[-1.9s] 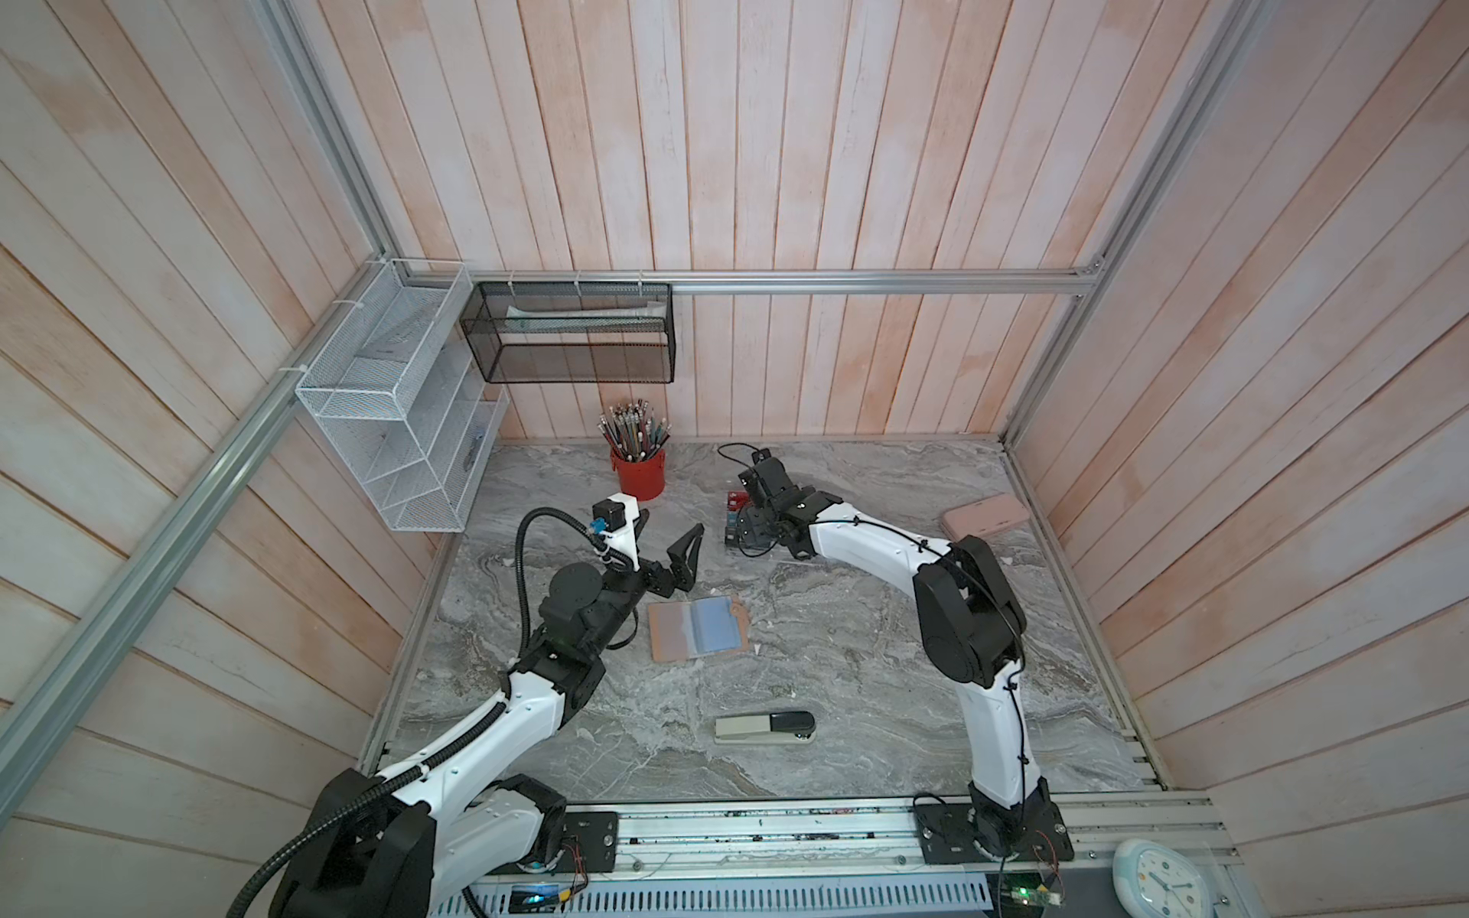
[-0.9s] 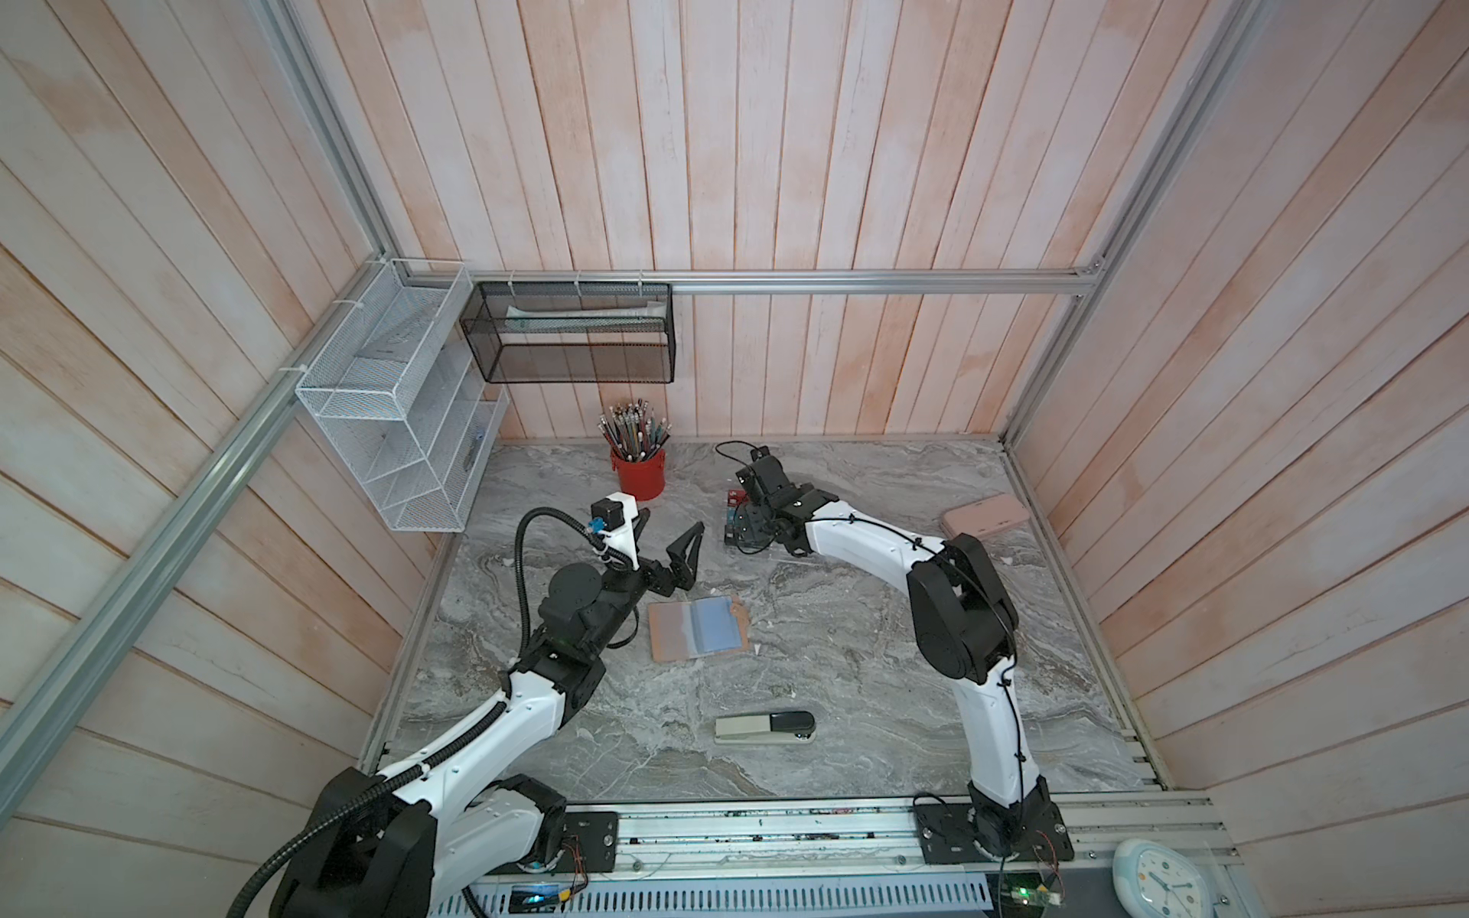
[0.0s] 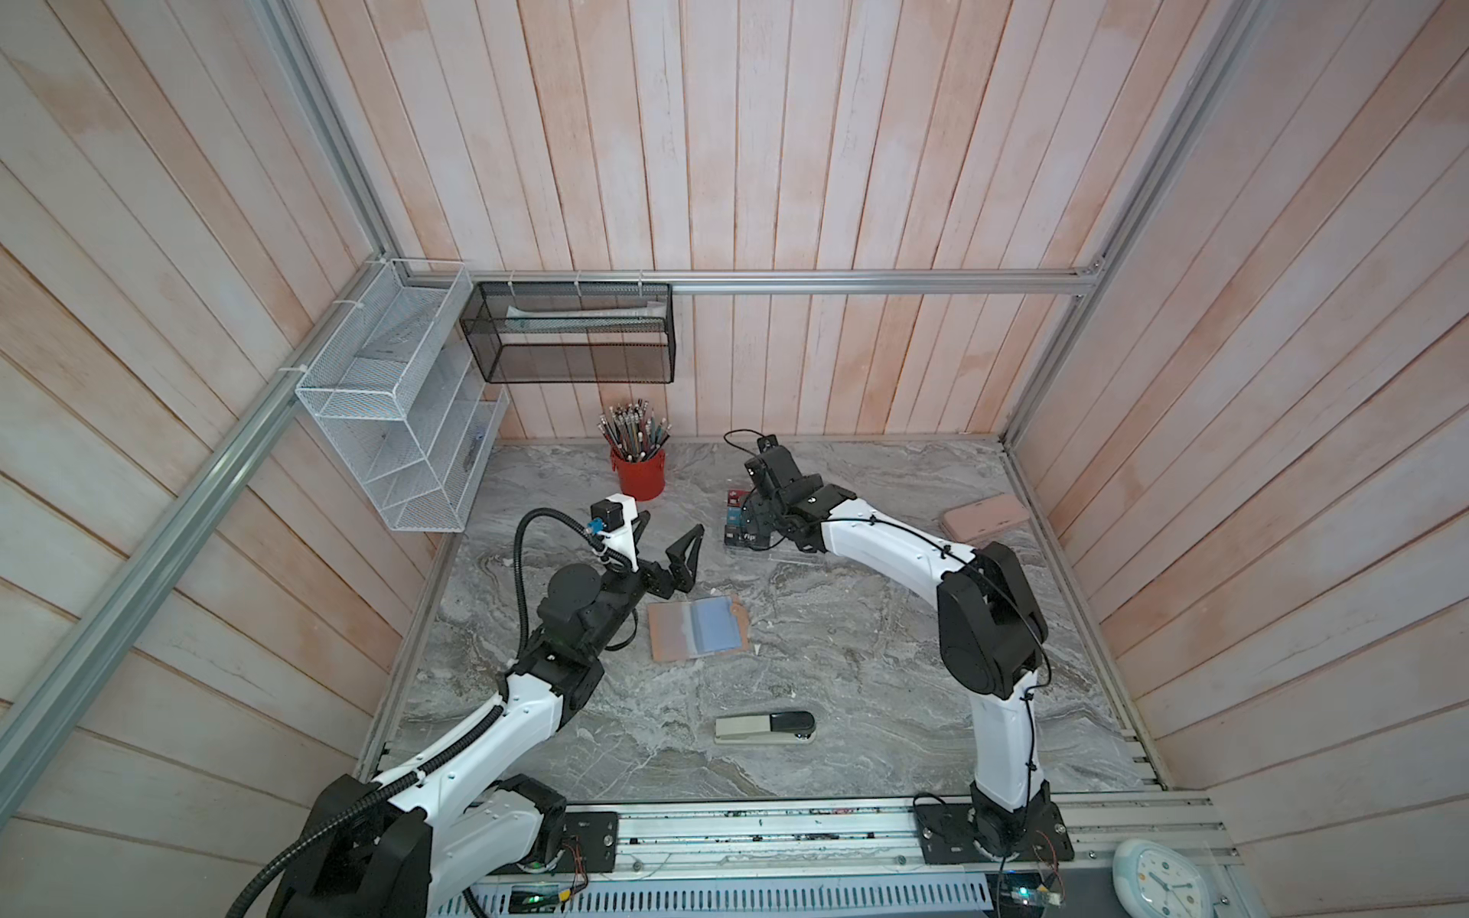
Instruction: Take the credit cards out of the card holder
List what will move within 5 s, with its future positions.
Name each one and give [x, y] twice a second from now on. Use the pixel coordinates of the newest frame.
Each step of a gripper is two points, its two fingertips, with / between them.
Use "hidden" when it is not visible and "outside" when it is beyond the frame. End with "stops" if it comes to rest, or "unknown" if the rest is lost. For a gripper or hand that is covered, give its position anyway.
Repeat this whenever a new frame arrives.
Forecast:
robot's left gripper: [649, 514]/[701, 527] [665, 511]/[711, 516] [700, 507]/[736, 504] [701, 506]/[735, 502] [687, 516]/[721, 511] [685, 522]/[719, 516] [678, 518]/[714, 515] [665, 521]/[704, 520] [649, 551]/[688, 545] [647, 608]/[678, 589] [640, 637]/[673, 612]
robot's right gripper: [753, 505]/[803, 490] [811, 510]/[864, 511] [816, 509]/[858, 518] [798, 492]/[836, 502] [794, 487]/[830, 498] [789, 476]/[824, 487] [788, 475]/[824, 486] [804, 463]/[844, 472] [815, 512]/[858, 517] [754, 599]/[795, 587] [726, 628]/[764, 617]

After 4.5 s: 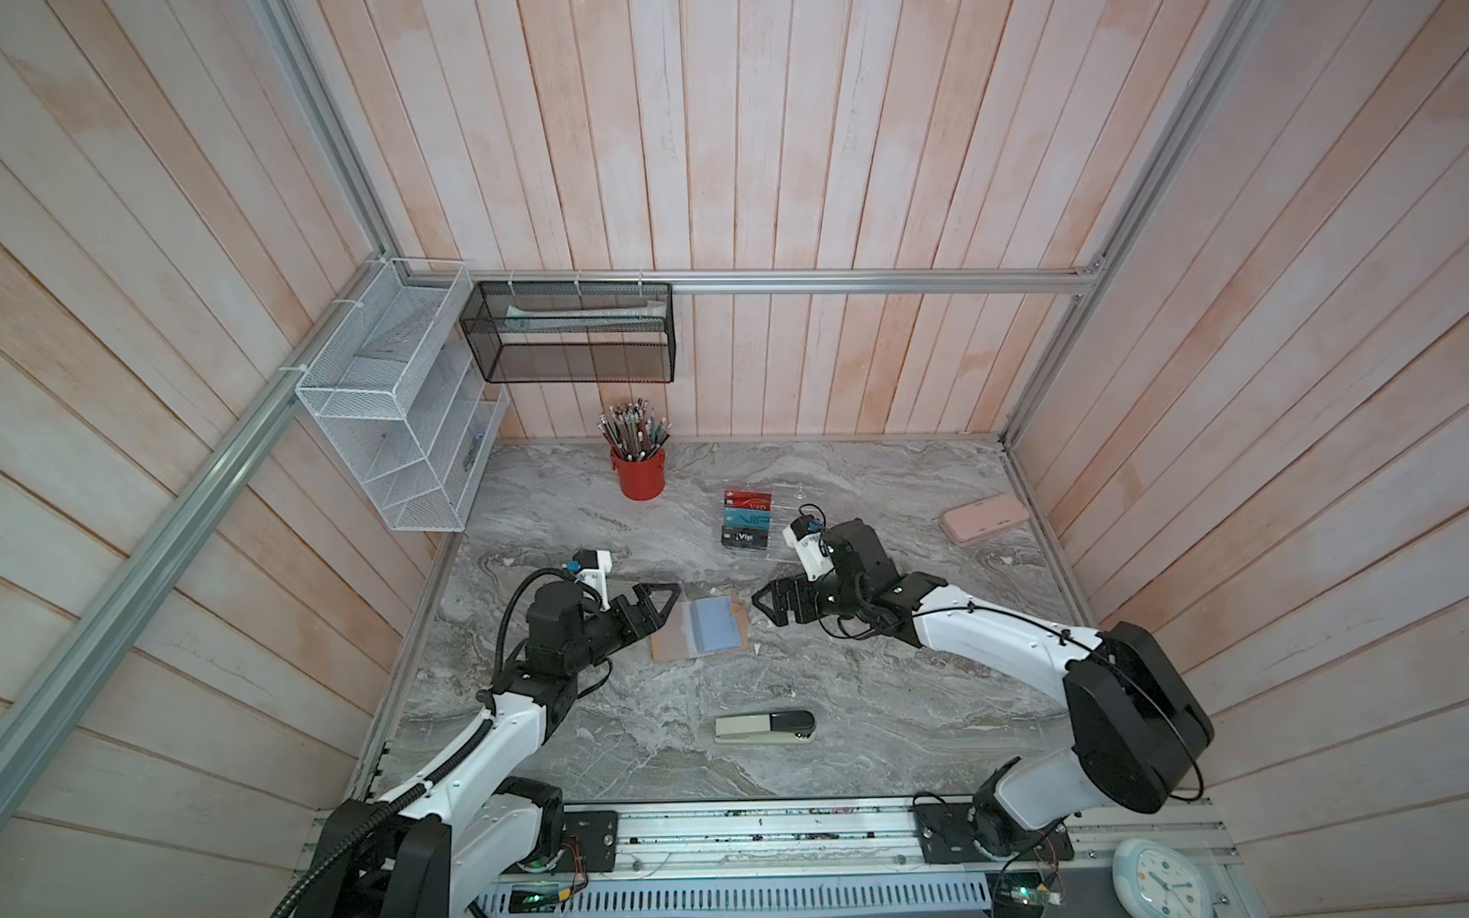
tan card holder with clear sleeves: [700, 627] [700, 627] [700, 627] [700, 627] [700, 627] [700, 627] [705, 625] [714, 623] [731, 622] [751, 622] [751, 622]
robot's left gripper: [647, 608]/[678, 589] [640, 637]/[673, 612] [642, 639]/[675, 613] [647, 627]/[679, 603] [650, 621]/[683, 598] [647, 633]/[682, 609] [664, 626]/[698, 604] [679, 612]/[712, 590] [709, 604]/[742, 583] [719, 600]/[753, 580] [613, 546]/[665, 539]
robot's right gripper: [754, 599]/[795, 587] [726, 628]/[764, 617] [718, 623]/[754, 613] [714, 624]/[749, 615] [712, 623]/[748, 615] [712, 622]/[747, 614] [712, 622]/[747, 614] [722, 628]/[755, 624] [736, 618]/[767, 617] [761, 615]/[793, 613] [879, 548]/[930, 559]

